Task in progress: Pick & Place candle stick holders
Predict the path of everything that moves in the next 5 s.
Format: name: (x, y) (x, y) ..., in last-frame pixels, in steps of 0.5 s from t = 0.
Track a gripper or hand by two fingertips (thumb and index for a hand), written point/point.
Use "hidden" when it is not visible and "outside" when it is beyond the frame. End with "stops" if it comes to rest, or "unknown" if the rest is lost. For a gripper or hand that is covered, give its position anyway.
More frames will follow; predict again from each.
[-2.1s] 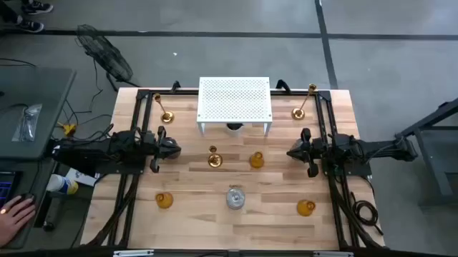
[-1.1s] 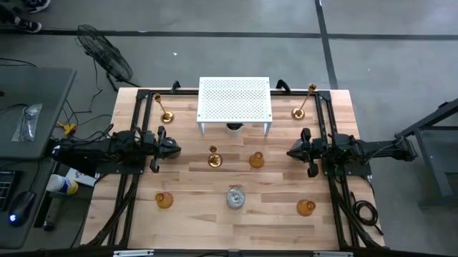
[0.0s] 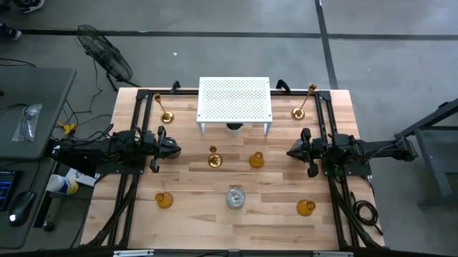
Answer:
robot's right gripper: (286, 154)/(286, 154) (286, 154)/(286, 154) (286, 154)/(286, 154) (286, 154)/(286, 154) (286, 154)/(286, 154) (287, 155)/(287, 154) (291, 146)/(291, 146) (303, 142)/(307, 140) (298, 143)/(313, 139) (293, 146)/(310, 144) (292, 147)/(309, 146)

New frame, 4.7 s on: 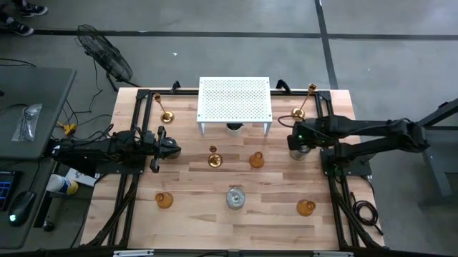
clear glass jar with metal lid: (300, 149) (300, 149) (300, 149) (296, 144) (291, 138) (279, 118) (266, 96) (258, 83) (258, 83) (258, 82) (261, 85)
hand on the right: outside outside outside outside outside outside outside (276, 256)/(288, 253) (277, 254)/(288, 244) (278, 251)/(288, 235) (279, 252)/(289, 236)
robot's right gripper: (293, 146)/(310, 144) (292, 149)/(309, 147) (293, 149)/(309, 148) (293, 150)/(308, 149) (285, 140)/(300, 140) (278, 116)/(294, 114) (262, 93)/(278, 91) (253, 82)/(269, 82) stops

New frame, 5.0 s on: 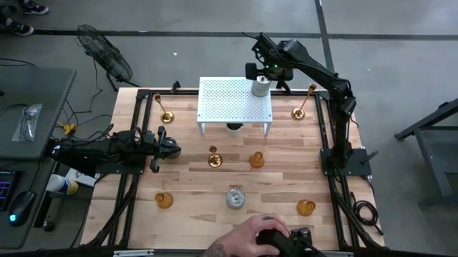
hand on the right: (279, 252)/(289, 236) (281, 253)/(291, 237) (292, 256)/(306, 255) outside outside outside outside outside outside outside outside
robot's right gripper: (254, 79)/(271, 80) (250, 75)/(266, 77) (257, 77)/(275, 77) (267, 105)/(279, 91) (271, 135)/(273, 115) (269, 158)/(271, 137) (264, 178)/(272, 159) (264, 214)/(261, 193) (257, 213)/(255, 192) (244, 214)/(242, 195) (234, 210)/(234, 191)

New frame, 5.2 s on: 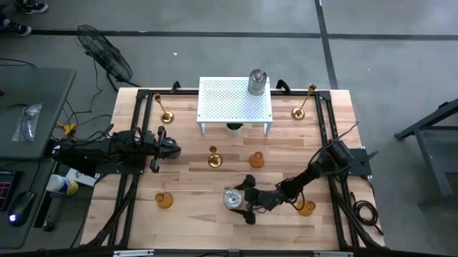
clear glass jar with metal lid: (233, 199) (231, 201) (230, 200) (228, 189) (226, 149) (227, 117) (231, 103) (232, 101) (233, 98) (234, 94) (236, 90)
robot's right gripper: (230, 210)/(230, 191) (226, 212)/(225, 194) (226, 211)/(225, 194) (223, 203)/(224, 185) (218, 158)/(225, 141) (220, 121)/(230, 107) (224, 106)/(235, 96) (225, 103)/(238, 95) (225, 100)/(239, 94) (223, 97)/(237, 92) (226, 91)/(241, 87)

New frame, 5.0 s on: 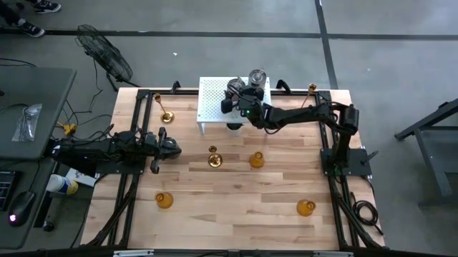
robot's right gripper: (226, 91)/(241, 87) (224, 92)/(240, 87) (222, 89)/(238, 82) (221, 83)/(237, 75) (223, 75)/(240, 66) (216, 99)/(225, 87) (224, 114)/(226, 109) (225, 111)/(225, 111) (225, 100)/(225, 100) (230, 92)/(230, 92) (228, 94)/(228, 94)

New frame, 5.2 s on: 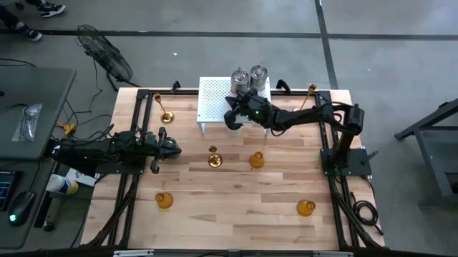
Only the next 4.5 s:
robot's right gripper: (226, 98)/(226, 98) (245, 87)/(245, 87) (268, 65)/(268, 65) (255, 58)/(255, 58) (256, 62)/(256, 62) (256, 64)/(256, 64) (260, 59)/(260, 59) (242, 94)/(242, 94) stops

